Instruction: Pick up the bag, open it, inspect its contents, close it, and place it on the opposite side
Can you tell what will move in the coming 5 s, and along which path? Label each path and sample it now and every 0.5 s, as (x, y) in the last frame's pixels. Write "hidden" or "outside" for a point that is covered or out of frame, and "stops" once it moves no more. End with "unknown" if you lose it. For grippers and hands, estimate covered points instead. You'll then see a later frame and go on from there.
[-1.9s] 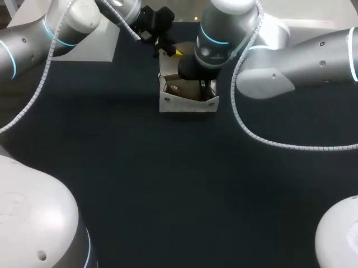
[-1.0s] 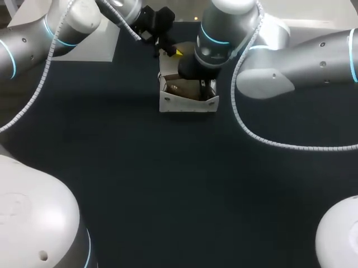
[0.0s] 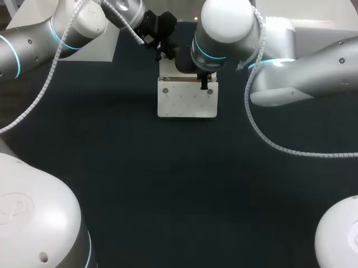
white handbag: (187, 84) (187, 83) (188, 84) (188, 87) (185, 86) (182, 86) (182, 87) (182, 88) (182, 89) (182, 91) (182, 93)
robot's left gripper: (178, 55) (177, 55) (178, 61) (178, 64) (177, 63) (173, 64) (174, 66) (174, 67) (175, 68) (176, 68) (177, 73)
robot's right gripper: (201, 70) (202, 80) (203, 89) (201, 89) (199, 89) (198, 99) (197, 99) (200, 100) stops

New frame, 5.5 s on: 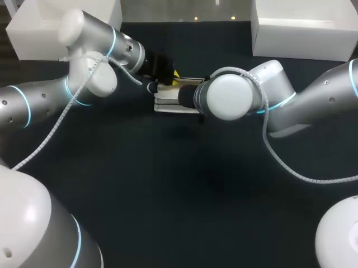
robot's left gripper: (175, 78) (174, 71) (174, 77) (175, 79) (172, 88) (174, 87) (174, 85) (172, 88) (175, 86) (173, 86) (172, 83)

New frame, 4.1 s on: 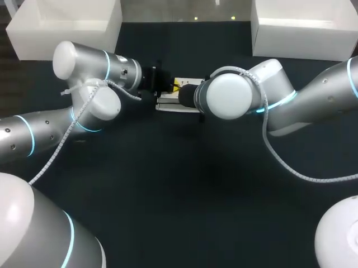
robot's left gripper: (176, 85) (173, 86) (171, 82) (161, 76) (155, 75) (154, 72) (158, 66) (153, 65) (152, 67) (151, 70) (150, 76)
robot's right gripper: (200, 97) (199, 97) (199, 96) (201, 80) (207, 73) (209, 71) (212, 66) (215, 68) (217, 69) (217, 70) (215, 80)

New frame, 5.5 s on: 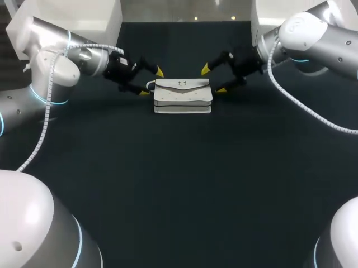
white handbag: (183, 96) (183, 96) (182, 96) (182, 96) (181, 96) (181, 96) (181, 96) (181, 96) (181, 96) (184, 96) (193, 95)
robot's left gripper: (153, 82) (155, 82) (157, 83) (157, 84) (158, 85) (158, 84) (157, 82) (148, 82) (139, 78) (134, 78) (127, 76)
robot's right gripper: (213, 81) (210, 81) (207, 81) (206, 85) (207, 89) (207, 88) (207, 88) (212, 87) (209, 93) (208, 95) (221, 94)

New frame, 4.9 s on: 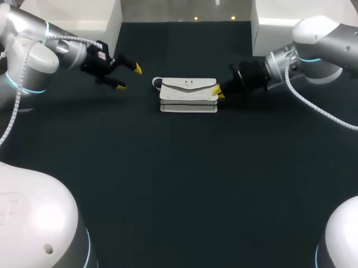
white handbag: (189, 95) (209, 96) (218, 95) (229, 93) (256, 86) (279, 84) (288, 81) (293, 79) (302, 74) stops
robot's left gripper: (130, 77) (121, 73) (119, 68) (115, 66) (99, 64) (93, 63) (91, 63) (87, 61) stops
robot's right gripper: (217, 95) (238, 95) (246, 95) (249, 94) (287, 86) (310, 82) (317, 80) (322, 77) (331, 69) (332, 68) (342, 68)

